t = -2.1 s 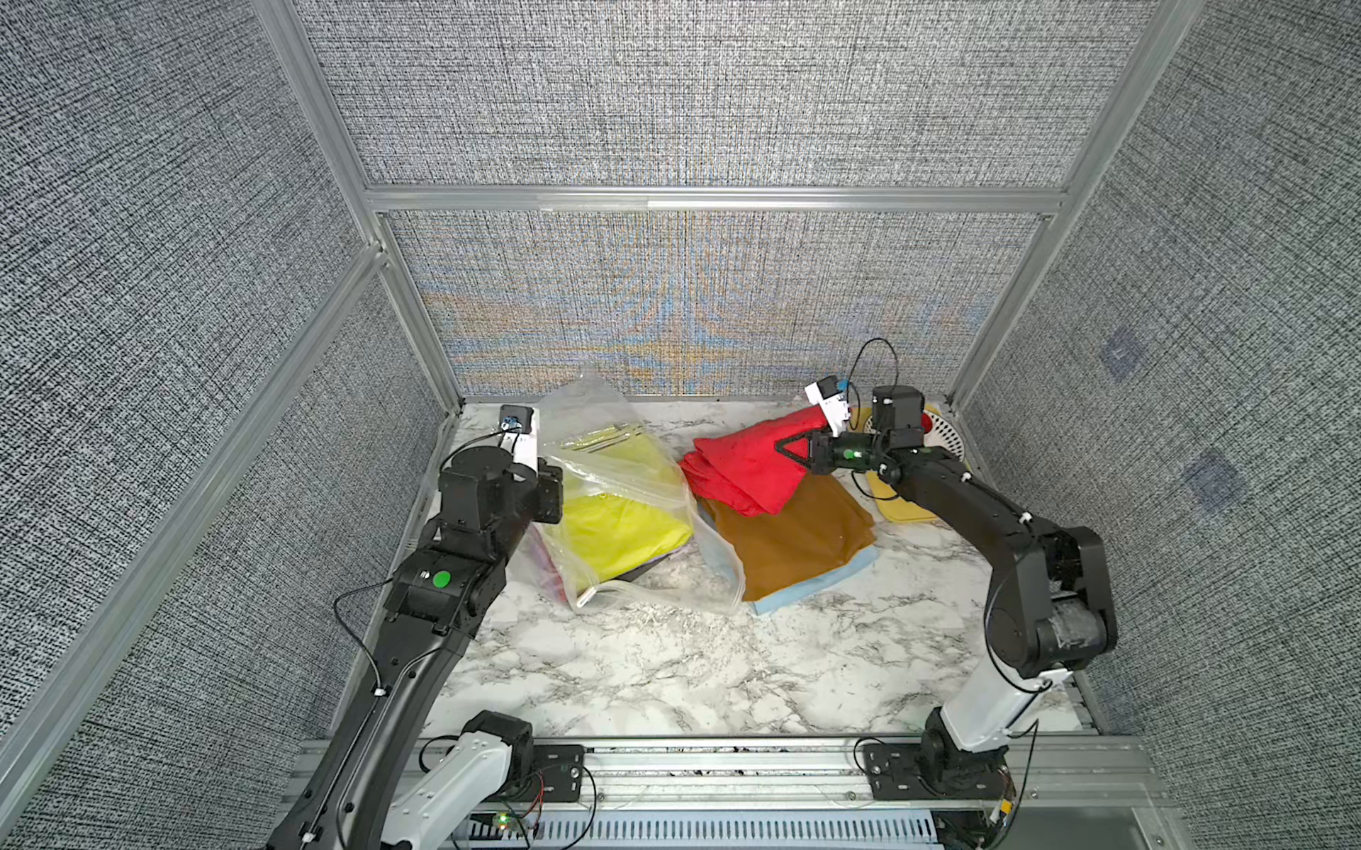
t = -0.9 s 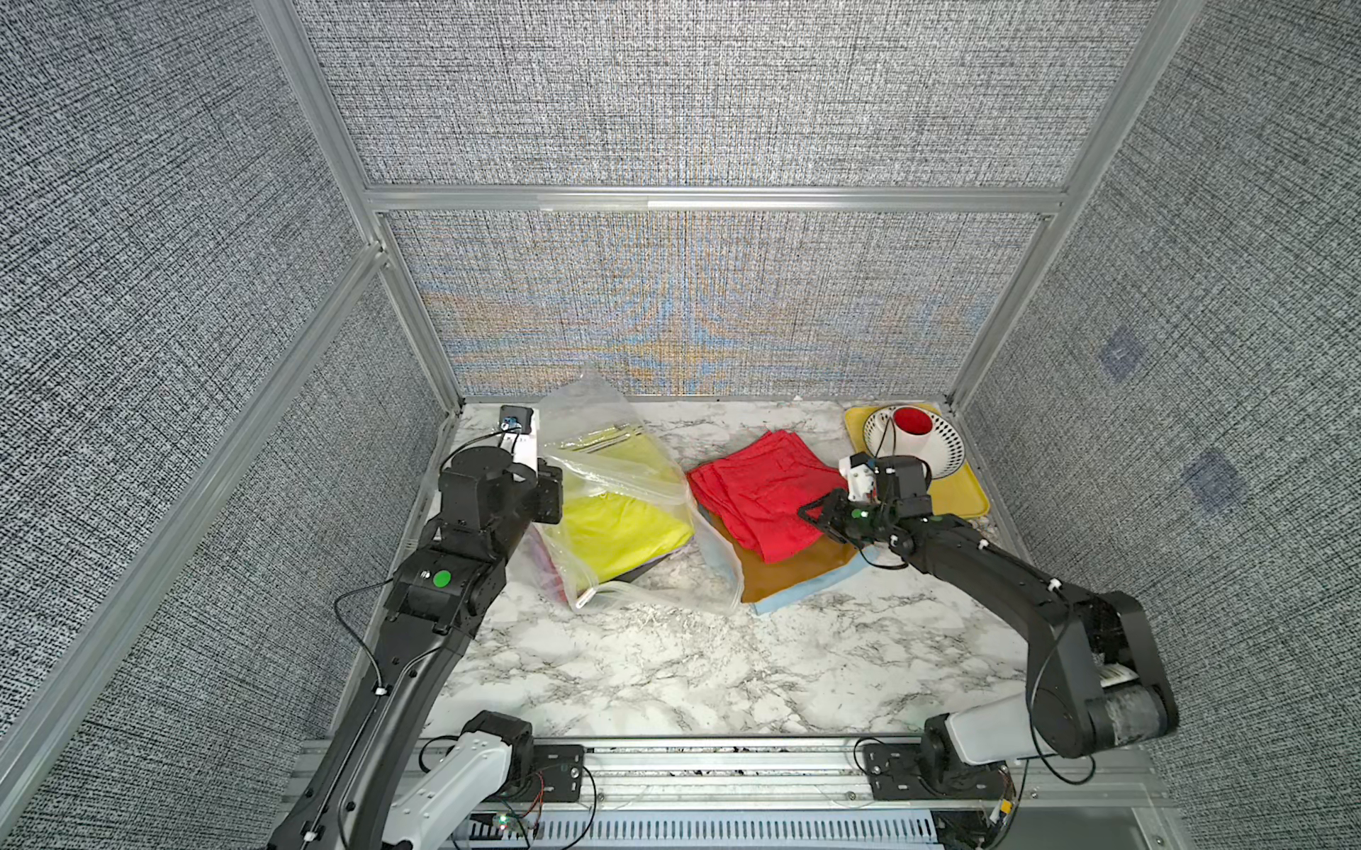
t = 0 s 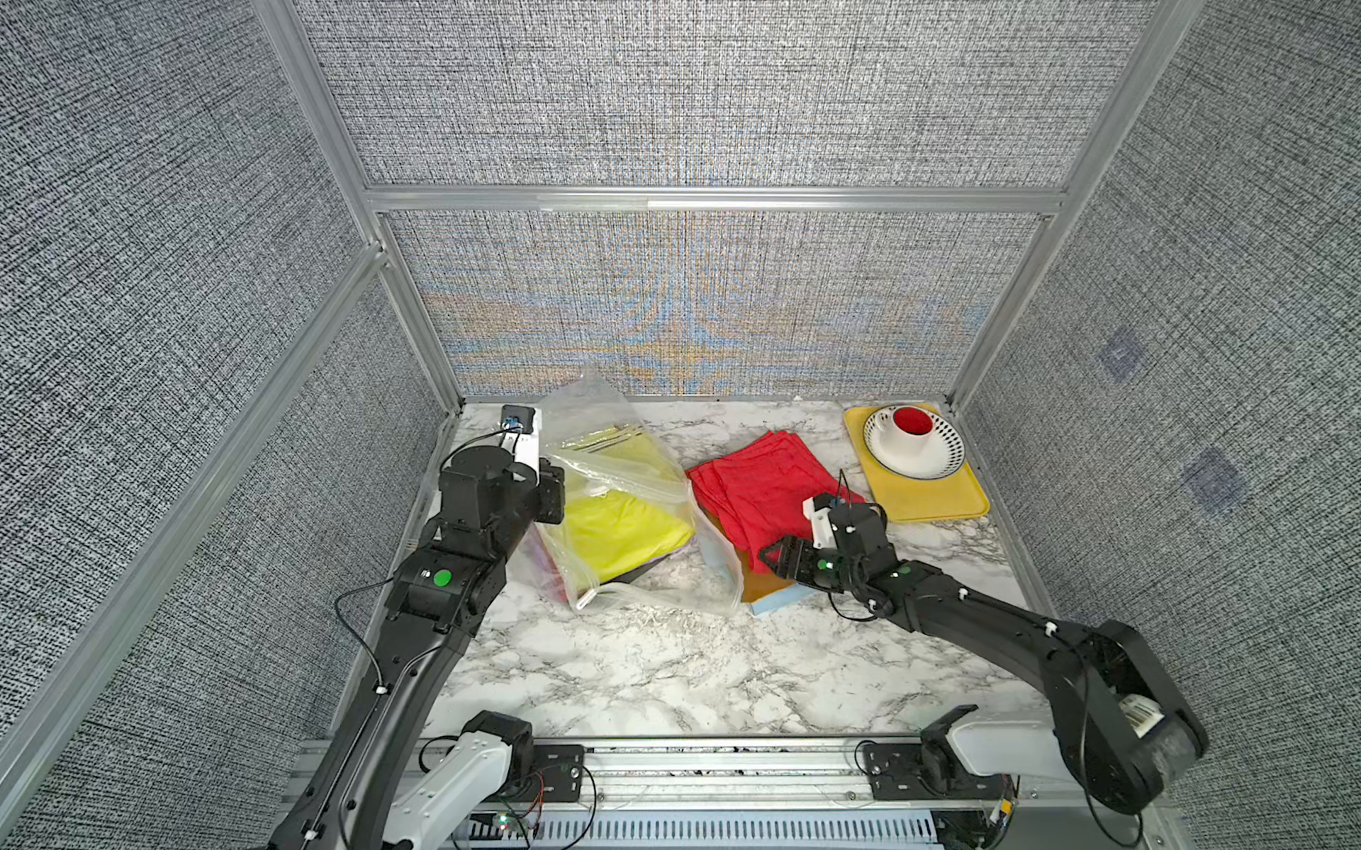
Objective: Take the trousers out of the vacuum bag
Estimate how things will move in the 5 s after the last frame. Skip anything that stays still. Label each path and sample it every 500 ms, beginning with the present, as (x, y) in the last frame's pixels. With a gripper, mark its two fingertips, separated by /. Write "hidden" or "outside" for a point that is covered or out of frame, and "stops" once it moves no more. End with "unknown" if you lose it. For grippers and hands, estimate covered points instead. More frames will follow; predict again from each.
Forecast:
red trousers: (766, 495) (762, 495) (764, 497) (769, 501) (776, 504) (782, 504) (785, 504) stops
robot's left gripper: (547, 458)/(548, 458) (548, 458)/(549, 458) (550, 457)/(551, 458) (555, 458)/(556, 458) (557, 458)/(558, 458) (558, 458)/(559, 458) (559, 459)/(560, 459) (564, 452)/(565, 452) (565, 452)/(566, 452) (575, 447)/(576, 447) (594, 431)/(595, 431)
robot's right gripper: (758, 555)/(785, 564) (757, 548)/(767, 550) (756, 537)/(758, 537) (769, 571)/(788, 577) (824, 548)/(850, 563) (850, 544)/(852, 545) (869, 502)/(886, 511) (801, 506)/(814, 508) (773, 547)/(783, 547) (727, 515)/(750, 509) (642, 568)/(662, 554)

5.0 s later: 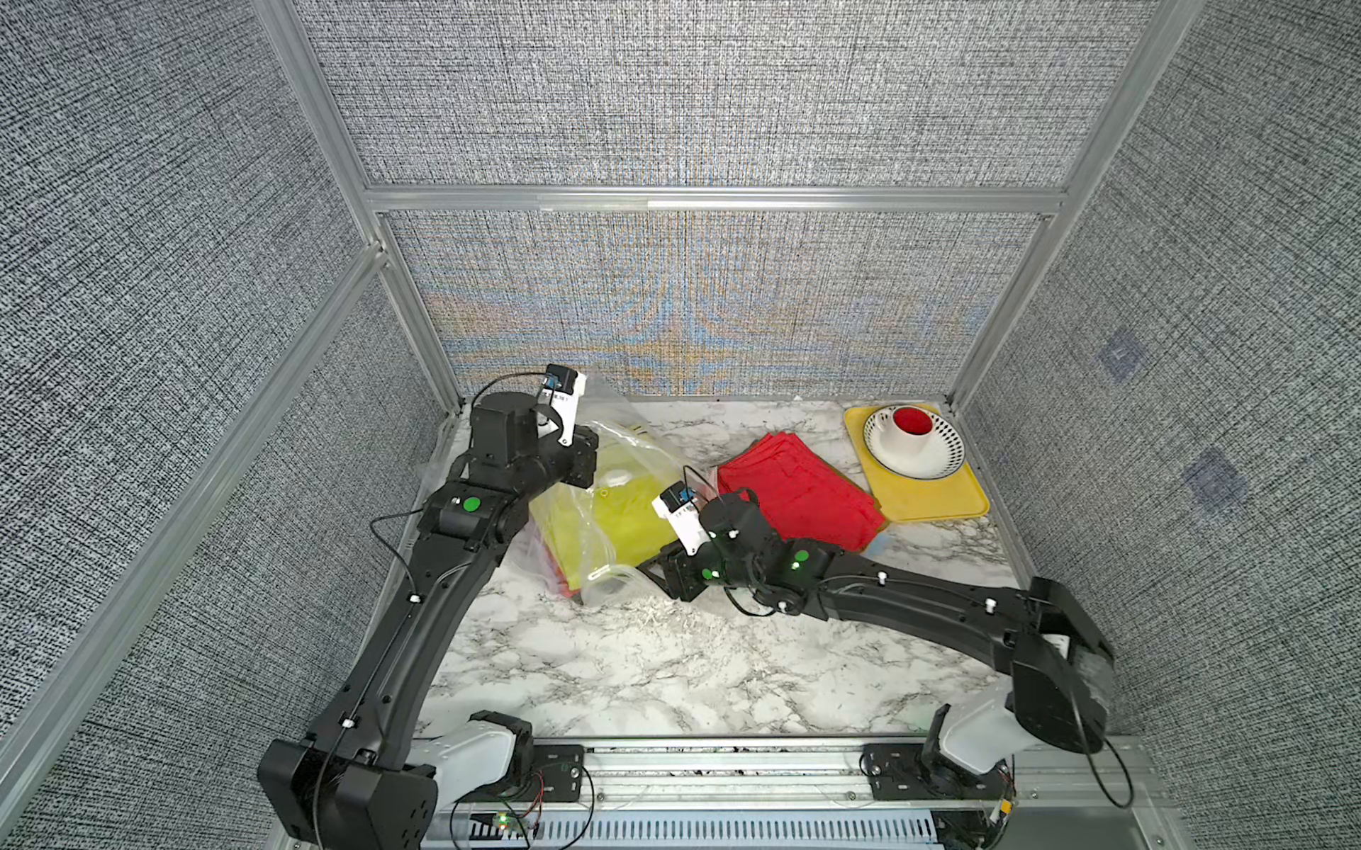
yellow trousers with striped waistband: (615, 510) (615, 510) (615, 510) (615, 510) (615, 510) (618, 509) (629, 508) (640, 523) stops
robot's left gripper: (594, 431)/(595, 431) (613, 440)/(614, 441) (626, 443)/(627, 443) stops
robot's right gripper: (642, 568)/(662, 554) (623, 558)/(646, 550) (626, 565)/(651, 563) (627, 557)/(652, 557) (642, 548)/(648, 549) (643, 536)/(644, 536) (660, 526)/(661, 526) (682, 557)/(683, 557) (654, 578)/(681, 581) (646, 562)/(674, 568) (641, 545)/(665, 554)

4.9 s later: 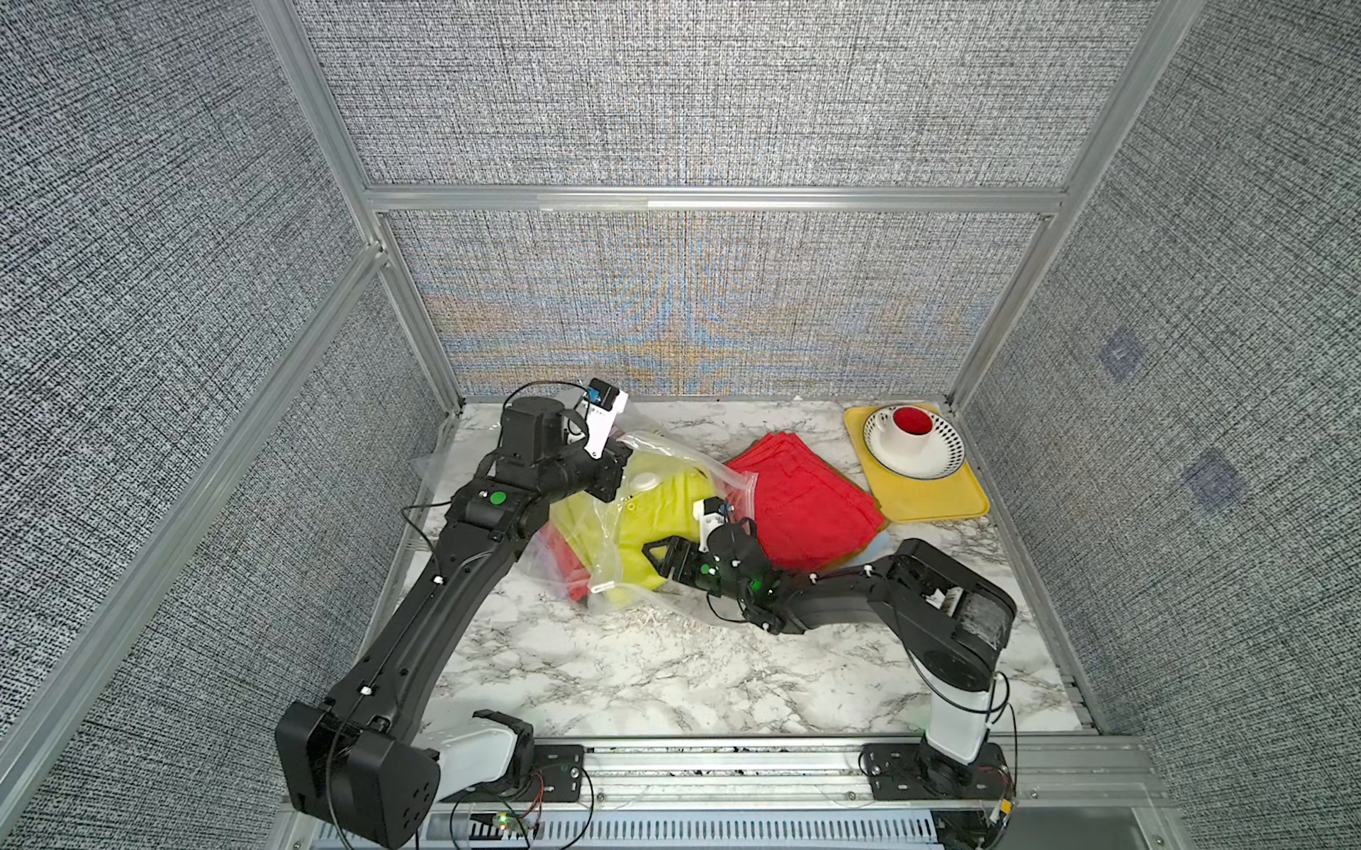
yellow trousers with striped waistband: (642, 525) (642, 525) (644, 525) (663, 534) (691, 542) (725, 495) (812, 431) (822, 422) (794, 409) (770, 403) (773, 430)
robot's left gripper: (631, 448)/(632, 449) (631, 449)/(632, 449) (631, 450)/(632, 451) (633, 453)/(634, 453) (634, 459)/(635, 459) (626, 470)/(627, 470) (608, 475)/(608, 475) (559, 464)/(560, 464) (541, 455)/(542, 455) stops
robot's right gripper: (645, 547)/(670, 556) (642, 544)/(656, 550) (636, 537)/(639, 537) (657, 541)/(661, 540) (679, 531)/(683, 528) (736, 478)/(740, 475) (825, 404)/(830, 403) (836, 393)/(841, 392) (795, 387)/(798, 385) (778, 378)/(780, 377) (788, 399)/(789, 398)

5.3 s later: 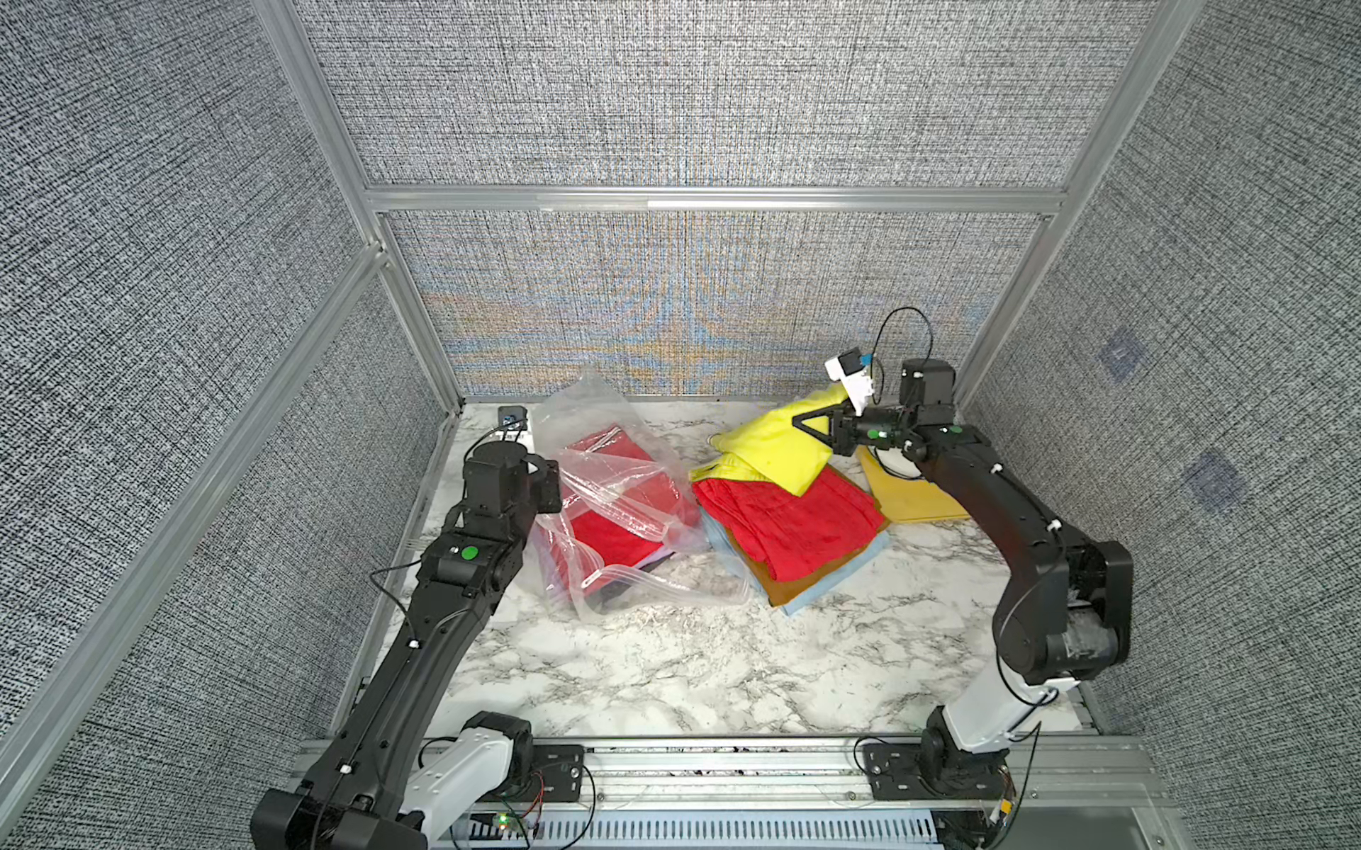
yellow trousers with striped waistband: (774, 444) (781, 469) (783, 485) (784, 498) (786, 505) stops
robot's right gripper: (794, 419)/(796, 417) (807, 454)/(809, 453) (812, 494)/(814, 494) (811, 513)/(829, 517) (803, 543)/(830, 548) (807, 564)/(819, 566) (821, 554)/(848, 558) (793, 478)/(826, 476) (727, 468)/(760, 458) (719, 477)/(753, 464) (738, 470)/(742, 468)

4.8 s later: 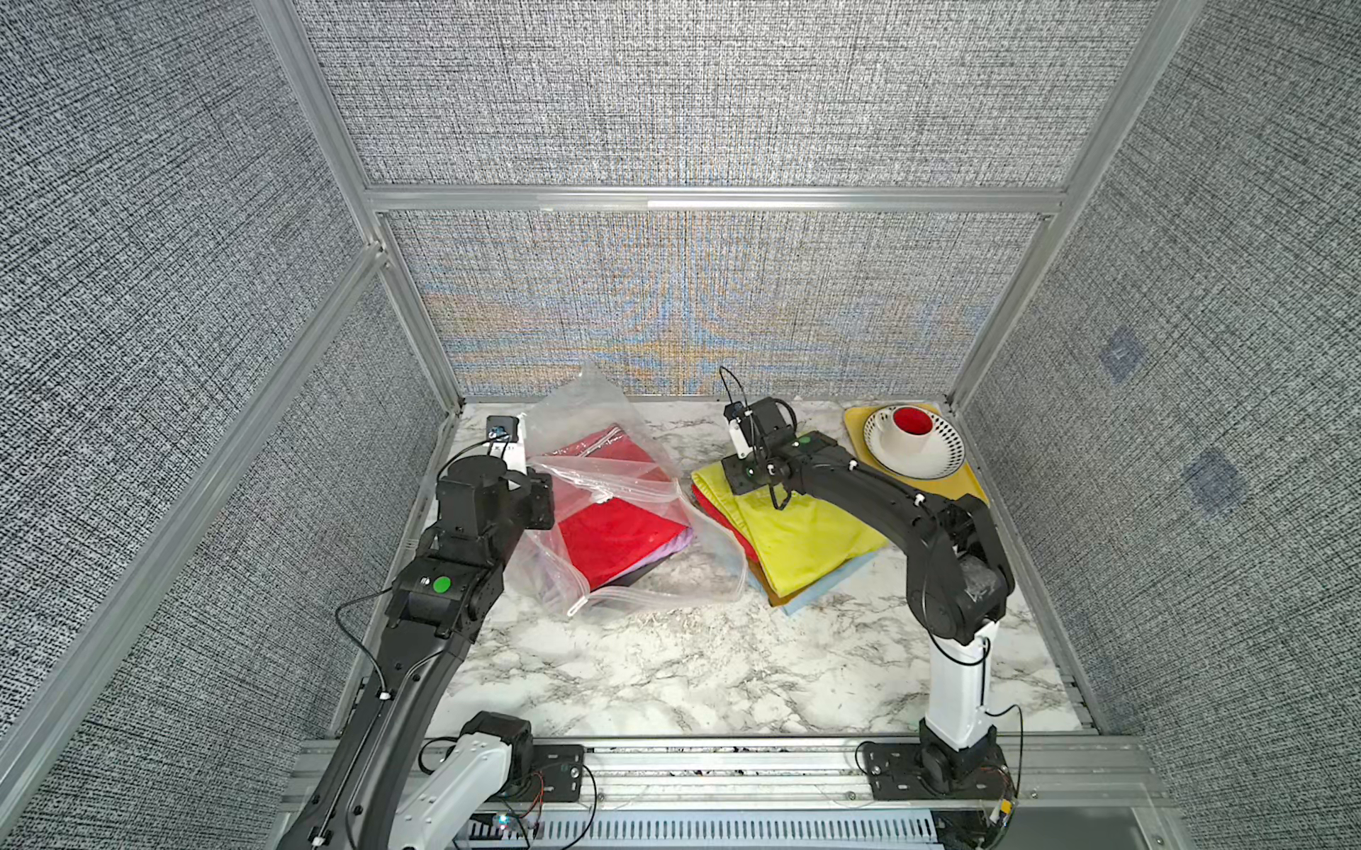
robot's left gripper: (532, 468)/(533, 468) (534, 465)/(535, 465) (533, 466)/(534, 466) (534, 467)/(535, 467) (534, 467)/(535, 467) (572, 449)/(573, 449) (602, 437)/(602, 437) (618, 446)/(618, 446) stops
robot's right gripper: (729, 474)/(753, 466) (737, 457)/(739, 456) (716, 460)/(719, 459) (703, 480)/(728, 469) (742, 457)/(775, 447) (726, 479)/(758, 461) (642, 551)/(669, 532) (625, 553)/(656, 546) (623, 551)/(652, 554) (624, 546)/(645, 549) (632, 539)/(634, 539)

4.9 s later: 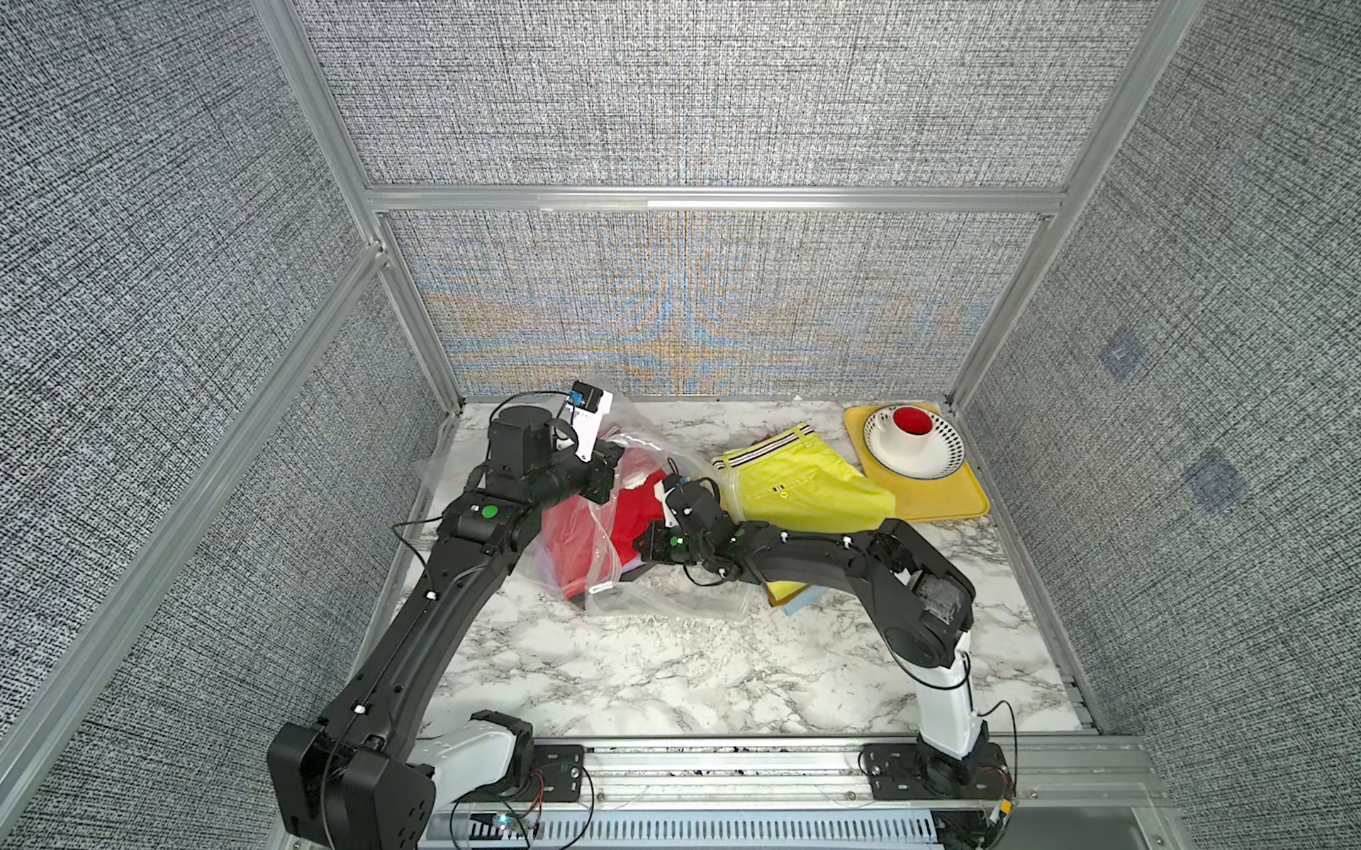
red trousers: (608, 518) (621, 522) (634, 525) (646, 530) (657, 544) (657, 546) (657, 546) (657, 546) (667, 551) (693, 552) (708, 557)
clear plastic vacuum bag: (610, 508) (615, 511) (619, 514) (624, 518) stops
robot's right gripper: (634, 544)/(635, 544) (638, 523)/(640, 523) (675, 568)/(676, 568) (677, 531)/(679, 531) (696, 566)/(698, 566) (681, 574)/(717, 578) (653, 567)/(690, 569) (665, 566)/(667, 566) (652, 552)/(656, 551) (691, 541)/(695, 538) (718, 519)/(722, 515)

